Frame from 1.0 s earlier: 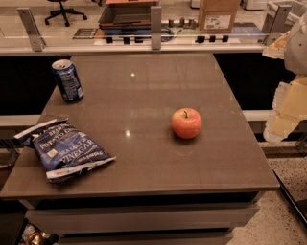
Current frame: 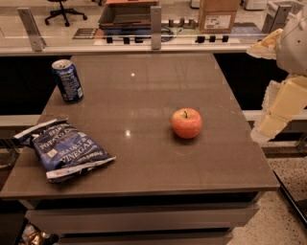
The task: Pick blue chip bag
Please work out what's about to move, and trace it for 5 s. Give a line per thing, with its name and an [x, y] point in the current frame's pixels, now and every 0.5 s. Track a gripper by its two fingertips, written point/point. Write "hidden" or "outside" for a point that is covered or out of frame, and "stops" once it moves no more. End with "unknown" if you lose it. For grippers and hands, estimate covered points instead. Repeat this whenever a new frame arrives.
blue chip bag: [65, 149] [65, 149] [65, 149] [65, 149] [65, 149] [65, 149] [65, 149] [65, 150] [64, 151] [60, 158] [58, 162]
robot gripper: [257, 139]/[248, 51] [224, 150]/[221, 55] [173, 164]/[181, 58] [151, 164]/[164, 56] [129, 164]/[147, 55] [113, 161]/[132, 60] [64, 154]/[84, 77] [53, 157]/[74, 90] [60, 168]/[78, 100] [65, 182]/[81, 119] [61, 183]/[72, 139]

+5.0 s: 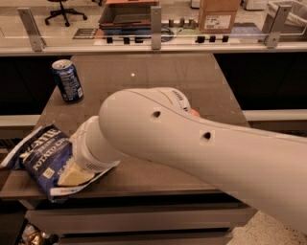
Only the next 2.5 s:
blue chip bag: [58, 162] [57, 163] [58, 158] [61, 150] [70, 126] [78, 90]
robot gripper: [61, 183]/[72, 139] [60, 172]/[67, 147] [62, 163]/[67, 147] [65, 156]/[69, 144] [74, 129]/[78, 119] [84, 91]/[88, 79]

